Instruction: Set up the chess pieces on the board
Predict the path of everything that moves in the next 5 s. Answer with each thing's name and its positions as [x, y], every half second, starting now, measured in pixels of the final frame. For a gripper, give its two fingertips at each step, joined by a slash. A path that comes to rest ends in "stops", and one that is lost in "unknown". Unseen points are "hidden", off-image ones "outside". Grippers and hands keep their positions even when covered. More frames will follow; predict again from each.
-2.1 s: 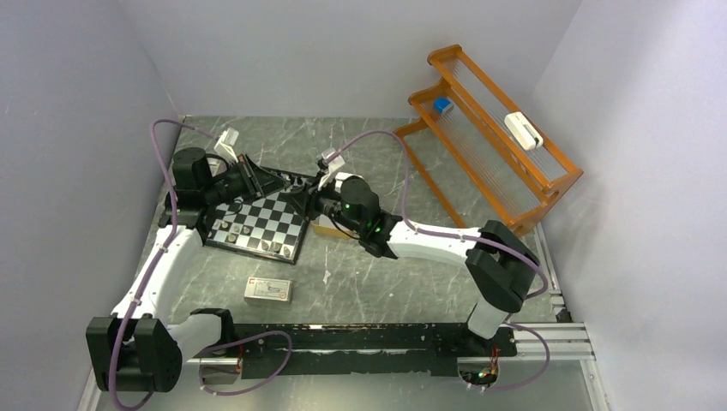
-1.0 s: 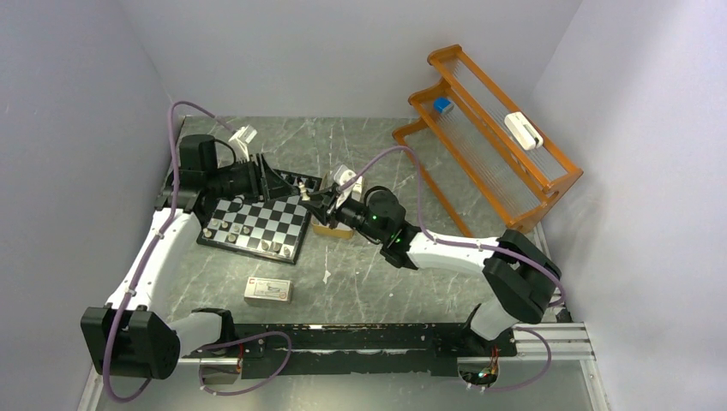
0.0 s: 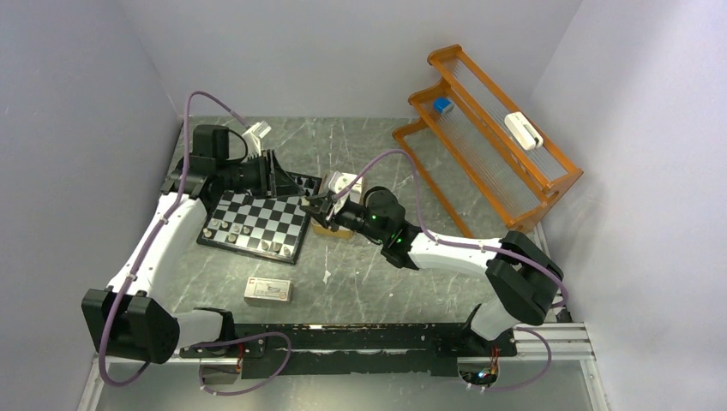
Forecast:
robot's left gripper: [298, 192]/[304, 191] [304, 198]/[306, 197] [290, 195]/[292, 195] [245, 205]/[248, 205] [240, 217]/[242, 216] [241, 226]/[244, 225] [238, 233]/[241, 232] stops
robot's right gripper: [301, 205]/[304, 199] [302, 208]/[305, 202] [298, 219]/[317, 189] [326, 219]/[350, 194] [344, 224]/[369, 199] [348, 226]/[373, 201] stops

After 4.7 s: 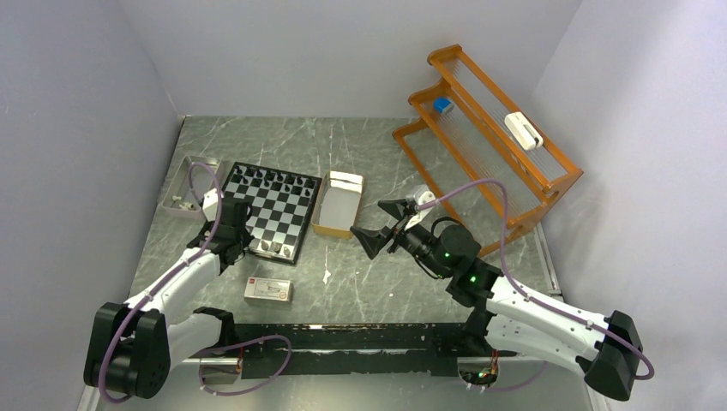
robot's left gripper: [237, 237]/[239, 235] [236, 237]/[240, 235] [236, 237]/[240, 234] [233, 234]/[243, 229] [223, 209]/[247, 196] [187, 188]/[201, 179] [186, 189]/[196, 183] [197, 205]/[207, 199] [202, 199]/[202, 199] [189, 197]/[196, 193] [181, 199]/[189, 195]

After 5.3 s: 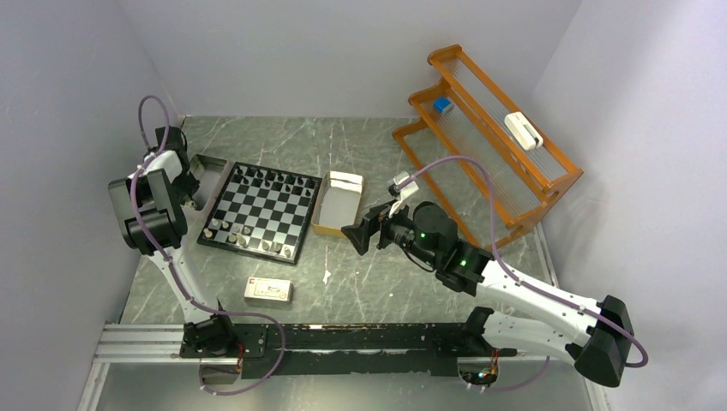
robot's left gripper: [183, 201]/[190, 197] [187, 196]/[188, 196] [191, 191]/[192, 191] [196, 172]/[197, 171] [249, 185]/[249, 185] [258, 217]/[259, 216] [264, 233]/[265, 233] [260, 237]/[261, 237] stops
robot's right gripper: [343, 227]/[369, 209] [342, 227]/[369, 209] [342, 228]/[368, 212] [338, 223]/[363, 211] [344, 217]/[368, 207] [354, 224]/[378, 213] [365, 227]/[389, 213] stops

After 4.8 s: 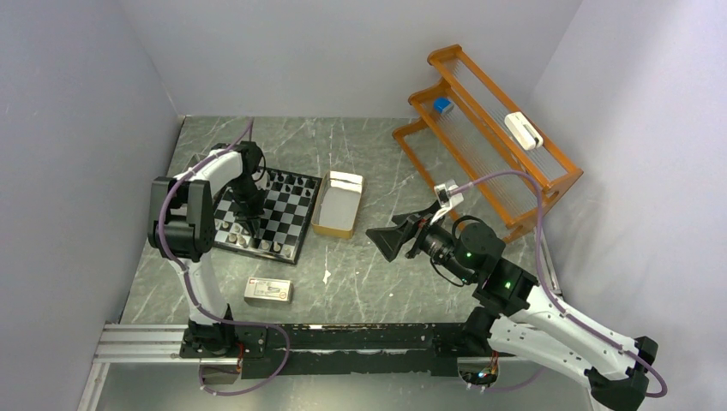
robot's left gripper: [258, 236]/[258, 236] [257, 236]/[258, 236] [267, 214]/[267, 214] [305, 214]/[305, 214] [321, 230]/[321, 230] [323, 229]/[323, 229] [325, 229]/[325, 229] [326, 227]/[326, 227] [323, 224]/[323, 224] [319, 217]/[320, 217] [315, 210]/[315, 210]
robot's right gripper: [368, 229]/[392, 216] [369, 228]/[393, 216] [351, 222]/[374, 208] [330, 227]/[341, 204] [325, 237]/[325, 213] [324, 238]/[322, 218] [324, 233]/[323, 221] [325, 227]/[325, 221] [323, 225]/[323, 219] [319, 220]/[321, 215] [313, 224]/[319, 210]

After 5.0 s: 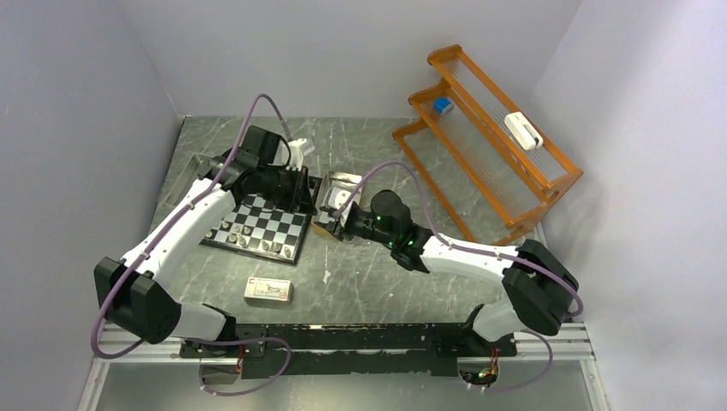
robot's left gripper: [315, 211]/[315, 211] [297, 209]/[298, 209] [267, 220]/[267, 220] [260, 229]/[261, 229] [259, 230]/[259, 230] [257, 231]/[257, 231] [256, 231]/[258, 231] [255, 231]/[260, 231] [252, 199]/[258, 198] [181, 181]/[188, 177] [202, 191]/[210, 188]
robot's right gripper: [314, 223]/[318, 210] [321, 239]/[337, 204] [335, 242]/[353, 210] [341, 241]/[360, 209] [341, 242]/[360, 210] [342, 242]/[360, 210] [342, 242]/[361, 210] [342, 242]/[361, 210] [342, 242]/[361, 210] [342, 223]/[369, 204] [350, 222]/[378, 201]

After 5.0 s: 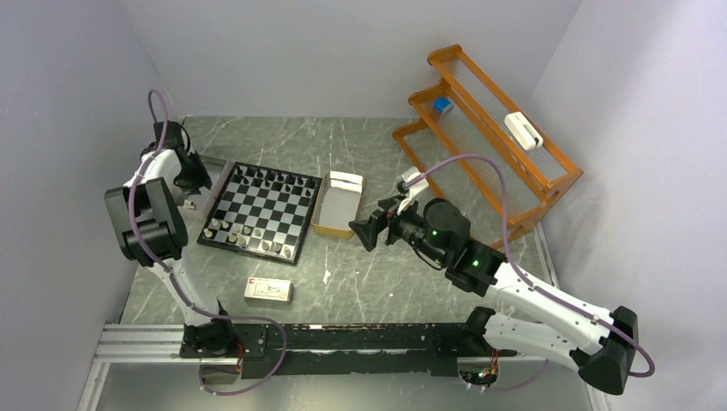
robot's left gripper: [202, 192]/[209, 188] [206, 186]/[215, 182] [203, 181]/[205, 181] [205, 181]/[213, 177] [191, 169]/[201, 165] [189, 177]/[203, 168] [205, 185]/[216, 179] [218, 173]/[232, 168] [207, 162]/[215, 158] [220, 164]/[228, 161] [221, 165]/[229, 163]
robot's right gripper: [350, 222]/[378, 202] [345, 216]/[373, 196] [343, 213]/[372, 193] [339, 209]/[368, 189] [338, 209]/[367, 190] [349, 207]/[381, 192] [367, 213]/[401, 202] [369, 218]/[403, 207] [370, 217]/[404, 207] [365, 208]/[400, 199] [368, 206]/[403, 196]

